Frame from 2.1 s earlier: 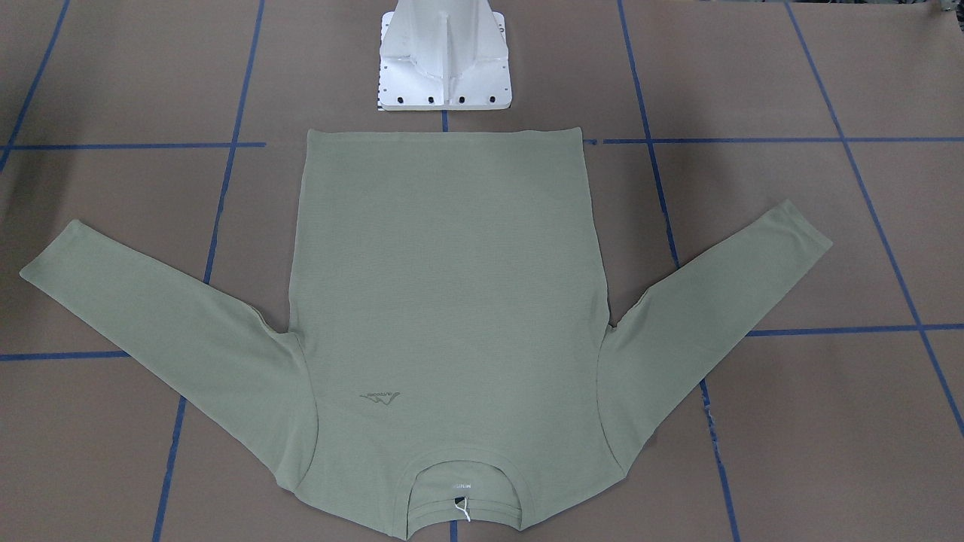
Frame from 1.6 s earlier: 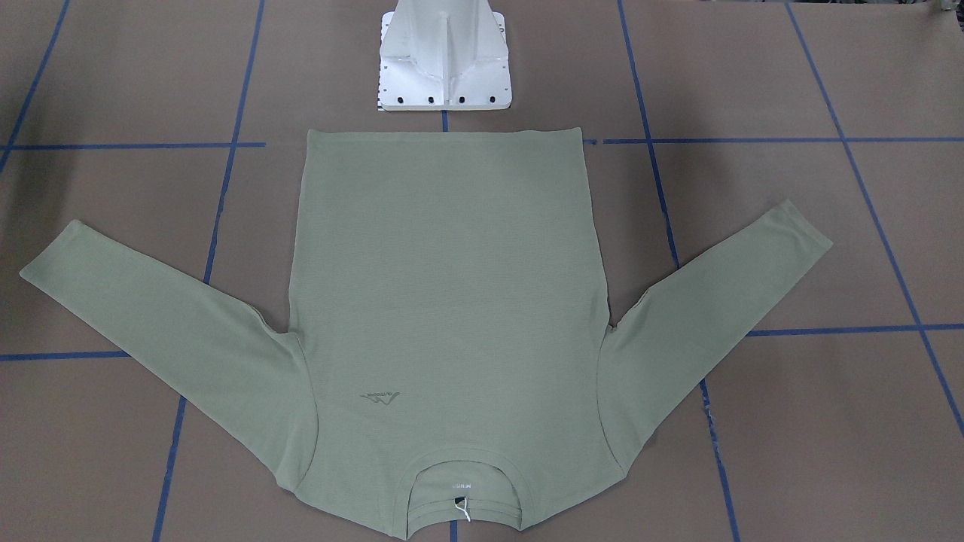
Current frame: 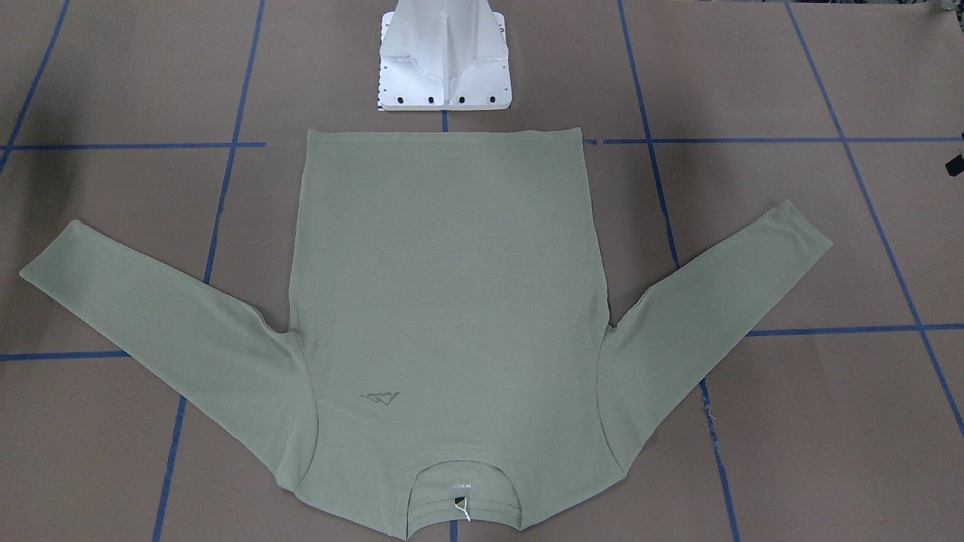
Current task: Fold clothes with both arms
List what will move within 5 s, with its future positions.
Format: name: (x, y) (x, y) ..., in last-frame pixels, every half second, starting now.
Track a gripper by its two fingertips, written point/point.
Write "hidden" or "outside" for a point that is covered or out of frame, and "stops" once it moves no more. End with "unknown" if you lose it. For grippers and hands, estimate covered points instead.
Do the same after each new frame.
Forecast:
green long-sleeve shirt: (443, 331) (443, 331) (443, 331) (443, 331) (443, 331) (443, 331) (445, 331) (451, 332) (458, 333) (473, 334) (484, 334)
robot's left gripper: outside/(949, 175) outside/(958, 200) outside/(959, 199) outside/(959, 199) outside/(959, 198) outside/(959, 195) outside/(960, 191) stops
robot's right gripper: outside (26, 249)/outside (66, 284)/(19, 278) (58, 281)/(15, 270) (53, 280)/(14, 269) (51, 279)/(18, 268) (39, 271)/(34, 269) (52, 262)/(51, 261) (167, 265)/(166, 265) (353, 293)/(351, 292) (519, 303)/(517, 302)

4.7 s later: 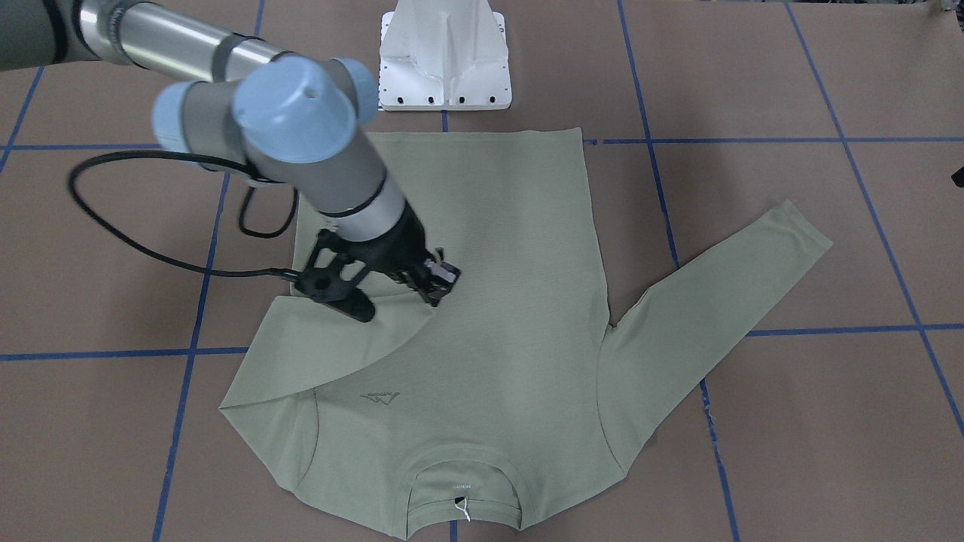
robot's left gripper: outside/(956, 186) outside/(956, 185) outside/(954, 188) outside/(919, 196) (893, 234)/(848, 222) (858, 243)/(816, 236) (846, 244)/(806, 239) (839, 244)/(801, 240) (830, 244)/(800, 240) (805, 242)/(803, 242) (776, 228)/(775, 228)
robot's right gripper: (431, 301)/(430, 300) (552, 300)/(550, 299) (587, 299)/(581, 298) (609, 288)/(557, 283) (422, 305)/(370, 293) (293, 287)/(244, 278) (276, 289)/(228, 279) (277, 290)/(228, 280) (279, 289)/(230, 280) (279, 288)/(230, 279) (264, 293)/(216, 282)

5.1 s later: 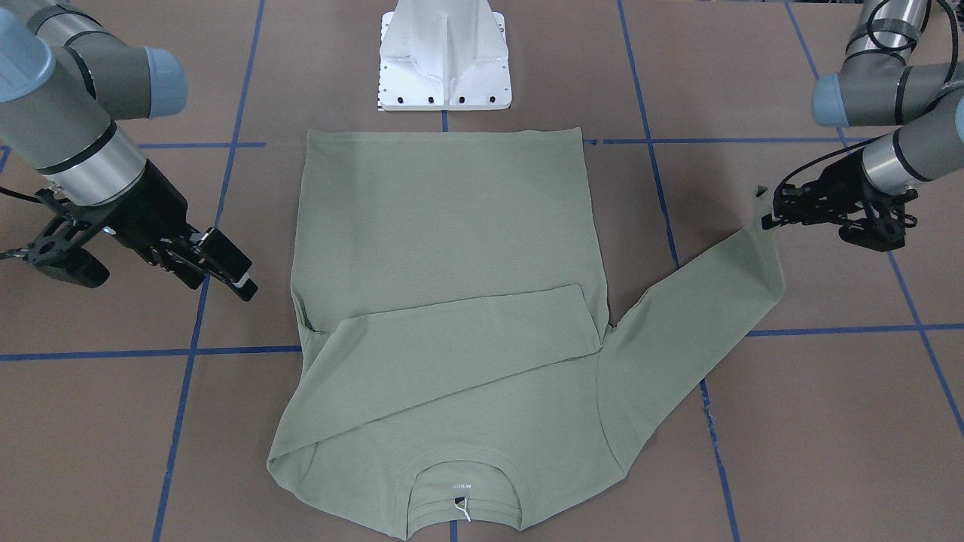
green long-sleeve shirt: (485, 334) (472, 334) (459, 334) (452, 334) stops
robot's left gripper: (761, 227)/(760, 227) (605, 233)/(603, 233) (432, 260)/(431, 260) (353, 307)/(351, 306) (328, 326)/(327, 326) (314, 319)/(298, 317) (384, 298)/(339, 293) (486, 241)/(447, 234) (538, 210)/(501, 203) (550, 201)/(511, 194) (551, 201)/(511, 194)
robot's right gripper: (251, 296)/(203, 285) (156, 297)/(106, 290) (102, 290)/(53, 282) (94, 288)/(45, 280) (94, 288)/(45, 280) (93, 288)/(45, 280) (113, 284)/(66, 274) (266, 227)/(224, 215) (332, 153)/(296, 142) (336, 136)/(305, 124) (330, 140)/(306, 129)

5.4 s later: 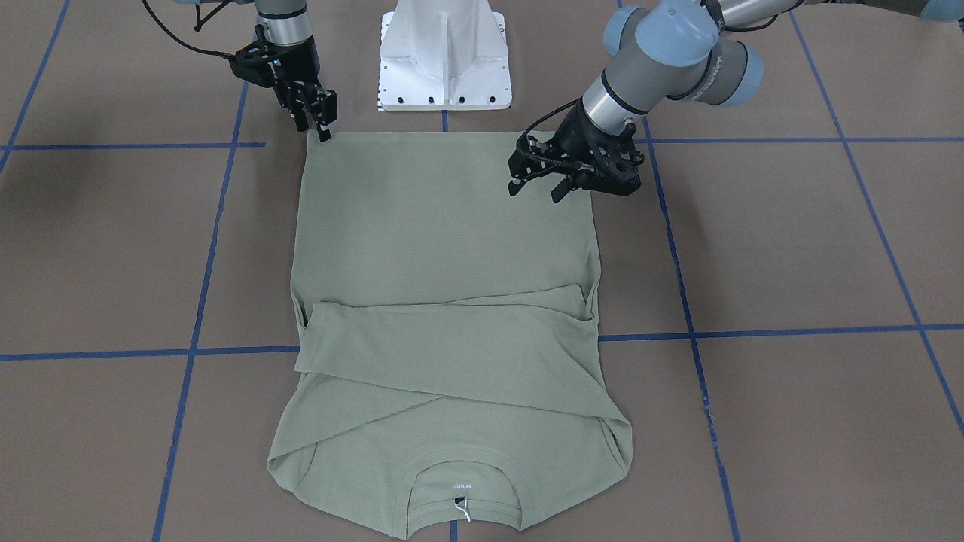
green long-sleeve shirt: (450, 334) (450, 334) (450, 333) (450, 333) (450, 333) (450, 333) (450, 333) (450, 333) (450, 332) (449, 325) (446, 313)
robot's left gripper: (551, 201)/(511, 194) (556, 199)/(516, 193) (556, 156)/(522, 157) (580, 126)/(549, 133) (583, 116)/(555, 126) (586, 121)/(559, 130) (587, 125)/(563, 134) (573, 131)/(562, 135) (572, 135)/(572, 135) (562, 108)/(562, 108) (549, 68)/(549, 68)
robot's right gripper: (326, 141)/(306, 132) (319, 136)/(317, 136) (324, 124)/(324, 124) (326, 122)/(325, 121) (324, 123)/(324, 122) (321, 124)/(320, 124) (321, 125)/(320, 124) (320, 125)/(319, 124) (323, 123)/(322, 123) (325, 113)/(324, 112) (308, 76)/(307, 76)

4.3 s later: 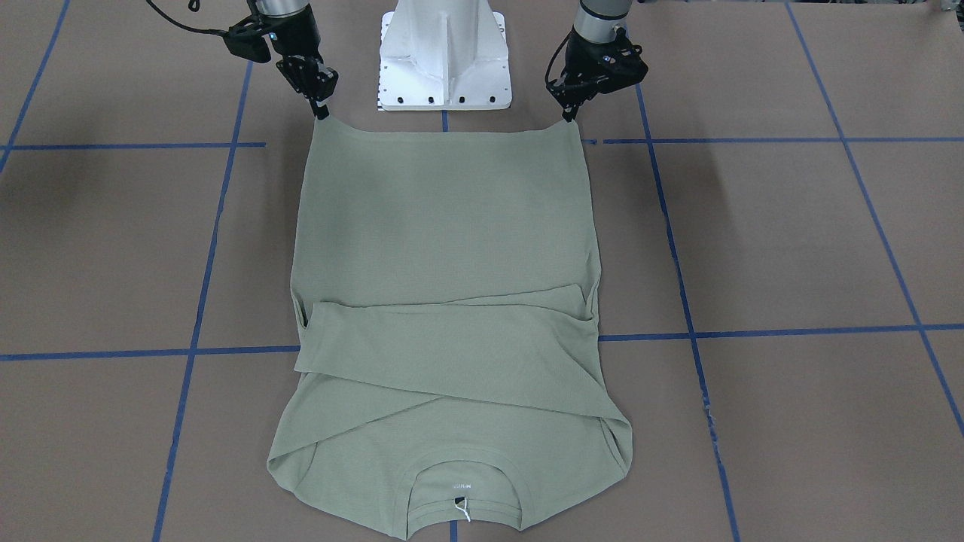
green long-sleeve shirt: (450, 331) (447, 319) (443, 301) (440, 303) (442, 333) (443, 353) (442, 357) stops
robot's left gripper: (566, 121)/(566, 121) (554, 86)/(554, 86) (548, 53)/(548, 53) (546, 120)/(546, 120) (597, 262)/(597, 262) (627, 345)/(626, 345) (623, 378)/(623, 378) (629, 393)/(629, 394) (640, 402)/(636, 403) (653, 403)/(630, 409) (655, 405)/(632, 411)
robot's right gripper: (325, 119)/(324, 118) (318, 94)/(317, 94) (301, 70)/(300, 69) (307, 135)/(306, 135) (277, 267)/(276, 266) (252, 360)/(251, 359) (246, 406)/(244, 405) (252, 405)/(250, 404) (259, 402)/(254, 400) (271, 371)/(253, 364) (276, 331)/(250, 319)

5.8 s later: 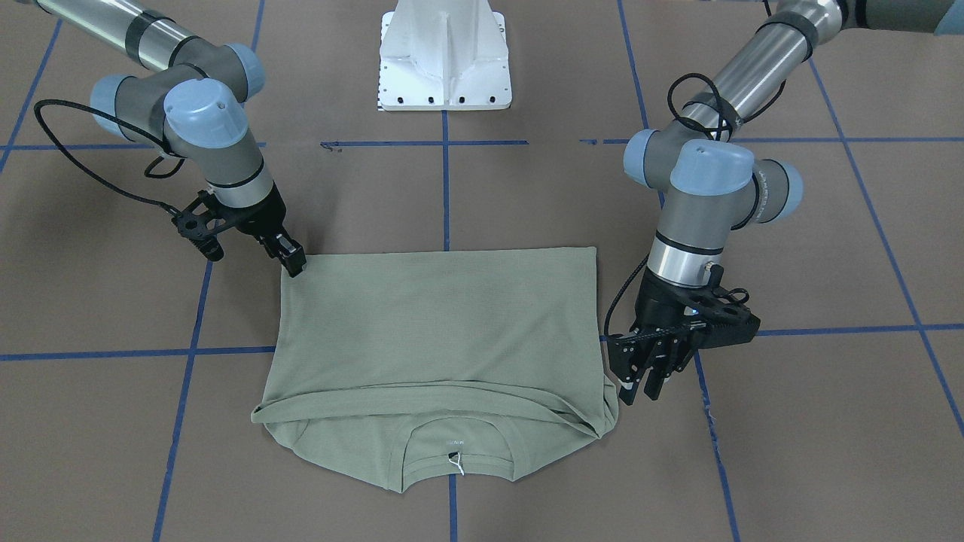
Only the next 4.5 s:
green long-sleeve shirt: (440, 363) (440, 363) (435, 357) (418, 335) (401, 313) (375, 263) (346, 203) stops
robot's left gripper: (649, 399)/(626, 403) (650, 399)/(627, 403) (653, 399)/(630, 403) (648, 395)/(625, 399) (629, 358)/(603, 360) (606, 292)/(562, 296) (546, 207)/(506, 207) (518, 170)/(484, 176) (516, 176)/(485, 183) (519, 190)/(494, 197)
robot's right gripper: (297, 274)/(278, 256) (300, 268)/(283, 251) (297, 266)/(285, 255) (288, 245)/(287, 244) (287, 146)/(286, 145) (290, 68)/(289, 67) (301, 58)/(283, 47) (298, 153)/(267, 130) (284, 208)/(248, 187) (272, 226)/(235, 205)

